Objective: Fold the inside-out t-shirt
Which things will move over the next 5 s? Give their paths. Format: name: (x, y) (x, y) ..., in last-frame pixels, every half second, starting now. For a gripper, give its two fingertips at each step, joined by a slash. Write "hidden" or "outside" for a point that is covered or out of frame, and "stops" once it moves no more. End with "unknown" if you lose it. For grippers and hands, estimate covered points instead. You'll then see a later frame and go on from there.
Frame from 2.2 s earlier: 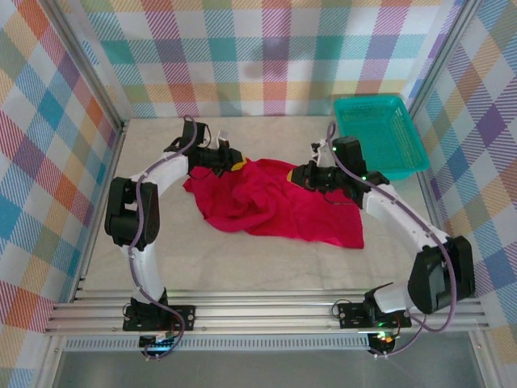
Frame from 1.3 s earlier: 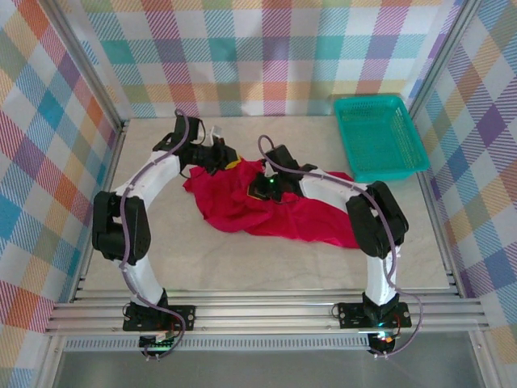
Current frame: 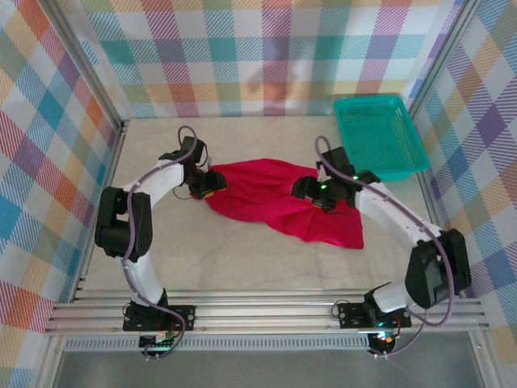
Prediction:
red t-shirt: (284, 201) (284, 201) (284, 201) (284, 189) (280, 191) (275, 193) (272, 195) (272, 200) (273, 202) (275, 193) (271, 171)
robot's left gripper: (214, 193)/(224, 189) (215, 184)/(226, 180) (218, 188)/(219, 188) (202, 151)/(202, 151) (182, 123)/(182, 123) (195, 161)/(195, 161) (210, 174)/(210, 174) (208, 179)/(221, 172) (198, 217)/(212, 212) (209, 207)/(209, 207) (193, 158)/(193, 158)
robot's right gripper: (296, 193)/(312, 200) (277, 179)/(293, 185) (286, 184)/(286, 184) (298, 146)/(298, 146) (306, 109)/(306, 109) (306, 147)/(306, 147) (312, 161)/(312, 161) (301, 160)/(317, 165) (287, 192)/(302, 195) (287, 192)/(287, 192) (291, 135)/(292, 135)

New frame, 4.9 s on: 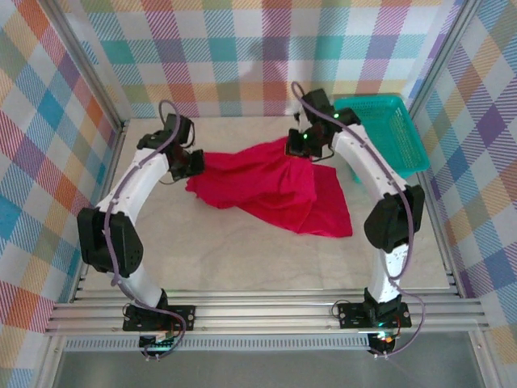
red t-shirt: (276, 186) (241, 144) (216, 138) (245, 188) (247, 204) (247, 204) (247, 204) (247, 204) (246, 203) (244, 201) (247, 199)
robot's left gripper: (198, 172)/(198, 172) (137, 82)/(137, 82) (70, 91)/(70, 91) (175, 108)/(175, 108) (195, 148)/(207, 144) (218, 199)/(230, 192) (215, 219)/(225, 212) (209, 218)/(220, 211) (228, 227)/(239, 220) (201, 236)/(210, 227) (203, 221)/(214, 213)
robot's right gripper: (290, 153)/(290, 153) (303, 68)/(304, 69) (332, 87)/(333, 87) (282, 109)/(282, 109) (288, 142)/(301, 147) (292, 173)/(309, 178) (306, 164)/(307, 164) (301, 154)/(312, 158) (298, 161)/(310, 164) (302, 151)/(312, 154) (304, 140)/(317, 144)

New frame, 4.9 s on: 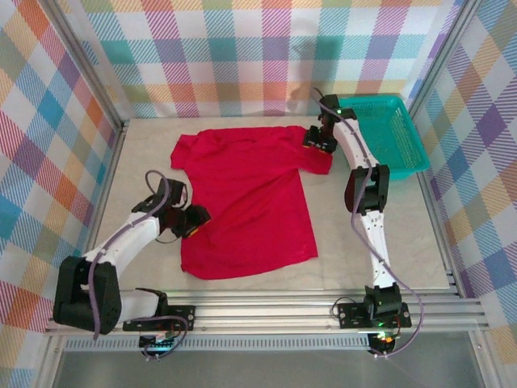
red t-shirt: (247, 199) (247, 199) (250, 196) (256, 190) (255, 188) (254, 186) (241, 192) (242, 190) (246, 180) stops
robot's left gripper: (197, 229)/(208, 220) (228, 223)/(240, 216) (220, 219)/(231, 210) (211, 177)/(221, 170) (211, 180)/(224, 175) (197, 193)/(208, 187) (200, 186)/(212, 181) (183, 202)/(194, 194) (149, 197)/(160, 187) (151, 224)/(156, 216) (154, 223)/(155, 223)
robot's right gripper: (306, 145)/(319, 150) (278, 136)/(291, 140) (294, 158)/(306, 163) (281, 209)/(295, 213) (269, 156)/(283, 158) (295, 167)/(308, 171) (292, 157)/(307, 162) (293, 175)/(308, 181) (295, 159)/(309, 165) (291, 169)/(306, 174) (291, 172)/(306, 177)

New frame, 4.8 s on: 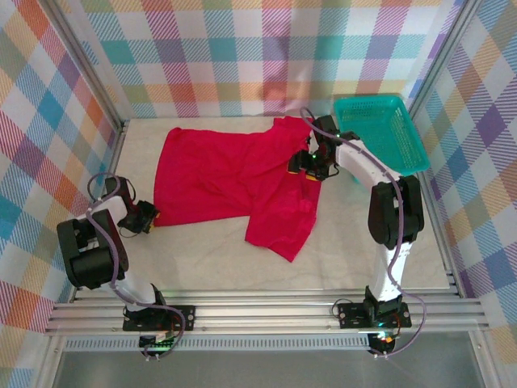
red t-shirt: (246, 180) (246, 180) (246, 179) (246, 176) (244, 166) (242, 182) (240, 198) (238, 213) (252, 207) stops
robot's left gripper: (153, 224)/(158, 217) (154, 218)/(154, 217) (154, 205)/(154, 205) (154, 206)/(154, 206) (142, 170)/(142, 170) (75, 74)/(75, 73) (7, 76)/(7, 76) (113, 114)/(113, 114) (165, 146)/(165, 146) (158, 138)/(168, 129) (184, 140)/(197, 132)
robot's right gripper: (291, 171)/(306, 176) (291, 207)/(306, 209) (285, 253)/(301, 253) (287, 255)/(296, 255) (286, 187)/(287, 187) (335, 57)/(335, 57) (418, 64)/(418, 63) (316, 72)/(316, 72) (301, 118)/(301, 118) (304, 103)/(317, 105) (291, 109)/(303, 113)

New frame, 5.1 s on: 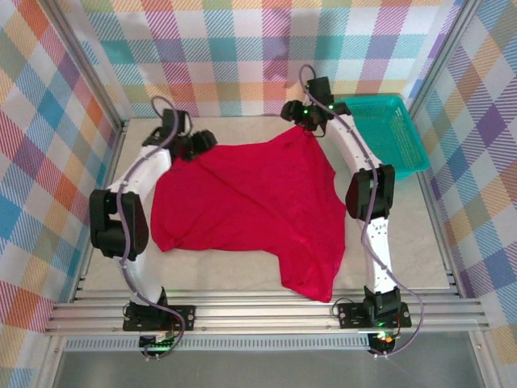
red t-shirt: (255, 206) (255, 206) (255, 206) (255, 206) (255, 205) (255, 205) (255, 203) (255, 190) (255, 180) stops
robot's left gripper: (198, 150)/(211, 142) (206, 179)/(218, 171) (205, 188)/(216, 181) (206, 187)/(216, 180) (209, 188)/(220, 182) (197, 182)/(209, 174) (189, 205)/(200, 196) (189, 172)/(198, 163) (162, 173)/(168, 168) (170, 198)/(176, 194) (168, 199)/(172, 197)
robot's right gripper: (285, 114)/(298, 120) (282, 138)/(290, 147) (281, 138)/(284, 142) (281, 137)/(281, 137) (266, 105)/(279, 117) (268, 119)/(288, 130) (284, 167)/(306, 176) (292, 139)/(312, 149) (283, 140)/(307, 148) (292, 188)/(317, 195) (293, 192)/(318, 199)

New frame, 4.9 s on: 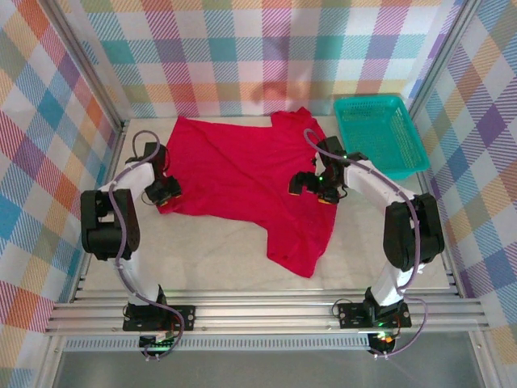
robot's left gripper: (167, 201)/(176, 197) (168, 199)/(169, 198) (160, 195)/(168, 191) (166, 200)/(177, 196) (161, 202)/(162, 202) (141, 200)/(148, 199) (144, 205)/(158, 199) (160, 225)/(170, 222) (152, 219)/(160, 217) (160, 220)/(160, 220) (156, 211)/(156, 211)
robot's right gripper: (294, 192)/(318, 199) (295, 201)/(320, 208) (299, 205)/(324, 212) (298, 203)/(322, 211) (302, 203)/(326, 212) (311, 202)/(335, 210) (311, 192)/(336, 200) (302, 213)/(327, 219) (301, 221)/(327, 228) (304, 236)/(323, 241) (302, 261)/(319, 265)

